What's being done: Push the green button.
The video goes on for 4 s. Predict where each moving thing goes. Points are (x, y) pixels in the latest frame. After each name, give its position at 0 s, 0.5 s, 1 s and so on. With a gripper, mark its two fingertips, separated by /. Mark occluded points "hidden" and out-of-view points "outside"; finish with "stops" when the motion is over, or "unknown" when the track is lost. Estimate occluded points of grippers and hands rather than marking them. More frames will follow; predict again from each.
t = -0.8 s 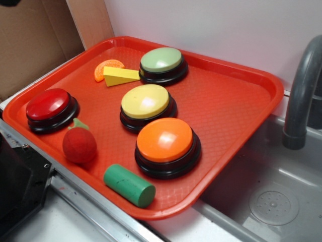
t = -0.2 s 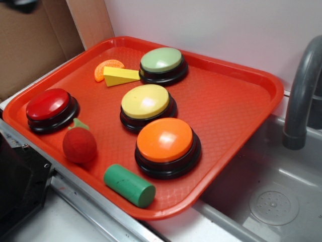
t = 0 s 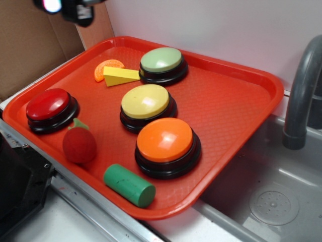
robot's right gripper: (48, 15)/(74, 24) (107, 26)/(137, 40) (121, 41)/(148, 56) (121, 41)/(149, 56) (139, 44)/(165, 57) (141, 48)/(167, 60) (105, 22)/(134, 33) (99, 20)/(129, 30) (93, 19)/(121, 25)

